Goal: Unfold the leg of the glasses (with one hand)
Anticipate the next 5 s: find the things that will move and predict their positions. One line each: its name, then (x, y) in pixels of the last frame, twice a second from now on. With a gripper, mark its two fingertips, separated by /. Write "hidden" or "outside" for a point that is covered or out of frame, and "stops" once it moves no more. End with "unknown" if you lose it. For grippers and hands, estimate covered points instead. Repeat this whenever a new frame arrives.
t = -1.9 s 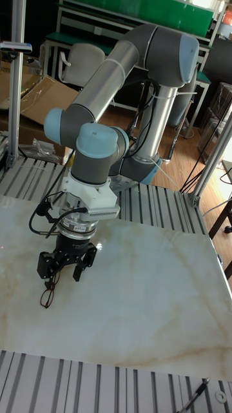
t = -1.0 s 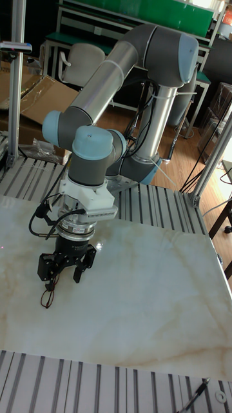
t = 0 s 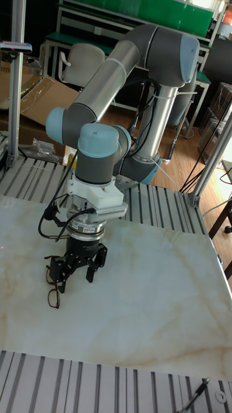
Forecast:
dark red framed glasses: (52, 285) (52, 285) (52, 285) (52, 285) (53, 284) (54, 283) (56, 283) (57, 282) stops
black two-finger gripper: (62, 292)/(89, 281) (60, 292)/(87, 282) (54, 292)/(81, 282) (53, 292)/(80, 282) (55, 291)/(82, 280) (59, 289)/(86, 278) (63, 287)/(90, 275) (64, 287)/(92, 275) (62, 290)/(89, 278) (59, 293)/(86, 281) (62, 291)/(88, 279)

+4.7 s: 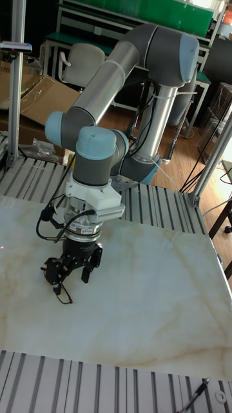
black two-finger gripper: (58, 294)/(84, 282) (65, 289)/(91, 277) (71, 284)/(98, 273) (73, 281)/(99, 270) (72, 280)/(96, 270) (69, 280)/(92, 271) (68, 280)/(89, 272) (68, 279)/(89, 272) (71, 276)/(89, 270) (75, 272)/(90, 267) (78, 268)/(89, 265)

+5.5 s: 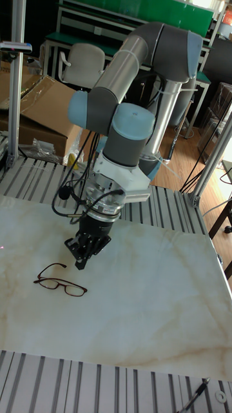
dark red framed glasses: (60, 282) (60, 282) (60, 282) (60, 282) (60, 282) (60, 282) (60, 282) (57, 283) (51, 285) (48, 285) (48, 285)
black two-finger gripper: (79, 269)/(82, 268) (79, 270)/(81, 269) (79, 271)/(81, 270) (79, 272)/(81, 271) (81, 276)/(83, 275) (82, 280)/(84, 279) (80, 286)/(82, 284) (74, 284)/(76, 282) (64, 277)/(66, 276) (63, 275)/(65, 274) (69, 277)/(71, 275)

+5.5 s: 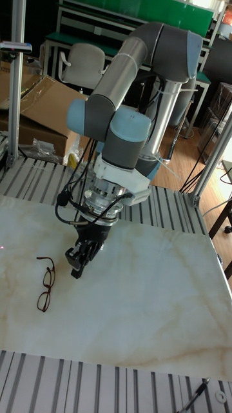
dark red framed glasses: (47, 285) (47, 285) (47, 285) (47, 285) (47, 285) (47, 285) (47, 285) (49, 284) (52, 284) stops
black two-finger gripper: (75, 278)/(77, 276) (75, 282)/(86, 274) (71, 282)/(90, 270) (67, 280)/(87, 268) (63, 278)/(83, 265) (59, 274)/(78, 262) (55, 270)/(73, 257) (54, 267)/(71, 254) (53, 263)/(70, 251) (56, 265)/(73, 253) (59, 267)/(76, 254)

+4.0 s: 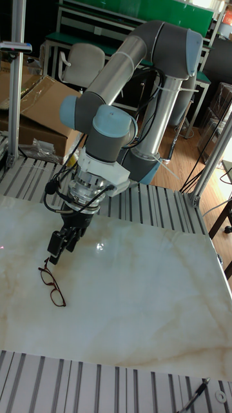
black two-finger gripper: (53, 263)/(70, 251) (56, 265)/(73, 253) (59, 267)/(76, 254) (63, 266)/(79, 255) (64, 261)/(80, 252) (66, 249)/(81, 242) (67, 241)/(81, 234) (66, 237)/(80, 231) (62, 238)/(77, 232) (57, 243)/(73, 236) (52, 248)/(69, 241)

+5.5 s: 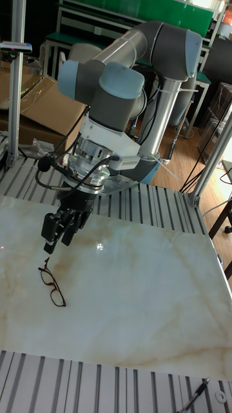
black two-finger gripper: (48, 253)/(66, 245) (47, 255)/(65, 247) (45, 258)/(64, 249) (44, 261)/(63, 252) (43, 264)/(62, 254) (42, 267)/(60, 257) (44, 267)/(63, 257) (47, 267)/(66, 256) (49, 268)/(68, 257) (51, 270)/(71, 260) (52, 271)/(72, 262)

